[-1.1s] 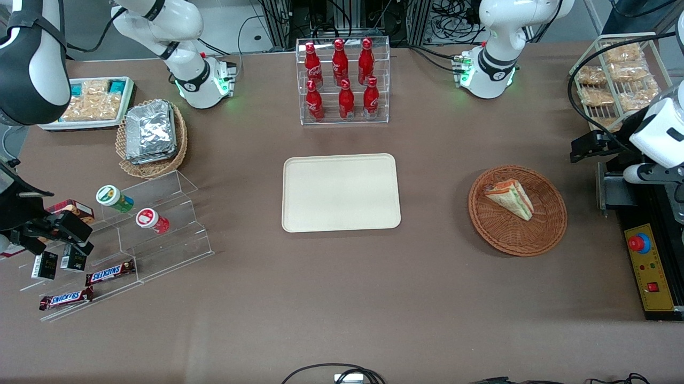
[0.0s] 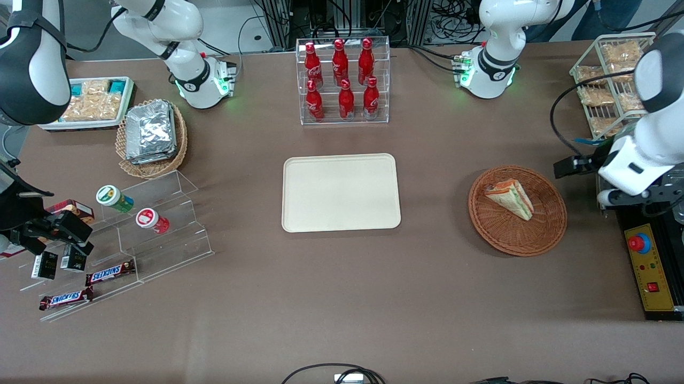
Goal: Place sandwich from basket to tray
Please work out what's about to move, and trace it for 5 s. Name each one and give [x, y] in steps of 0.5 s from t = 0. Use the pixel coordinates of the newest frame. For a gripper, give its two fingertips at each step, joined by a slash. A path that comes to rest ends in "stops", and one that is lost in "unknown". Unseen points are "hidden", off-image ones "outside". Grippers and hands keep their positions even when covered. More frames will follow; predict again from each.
wrapped triangular sandwich: [512, 198] [512, 198] [512, 198] [512, 198] [512, 198] [512, 198] [521, 197] [532, 194] [518, 195] [473, 189] [421, 180]
gripper: [557, 175]/[597, 171] [536, 191]/[566, 178] [517, 197]/[540, 179] [507, 196]/[527, 178] [503, 198]/[522, 181] [503, 199]/[515, 188] [511, 197]/[516, 191] [530, 187]/[535, 184] [531, 186]/[537, 183] [466, 175]/[473, 175] [415, 162]/[422, 162]

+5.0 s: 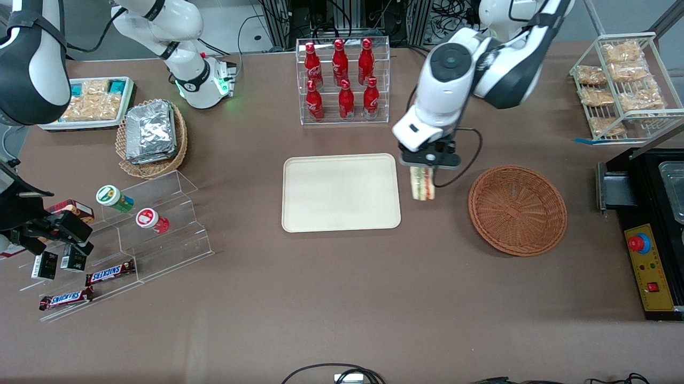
wrapped triangular sandwich: [422, 180] [406, 181] [391, 181] [375, 181] [373, 179] [372, 178] hidden [372, 178] stops
gripper: [418, 162]/[425, 163] [393, 163]/[399, 164] [377, 164]/[383, 165] [372, 170]/[377, 171] [368, 169]/[379, 171] [363, 179]/[390, 178] [388, 205]/[418, 196] [423, 220]/[453, 202] [443, 216]/[475, 199] [512, 191]/[552, 179] [572, 152]/[618, 152]

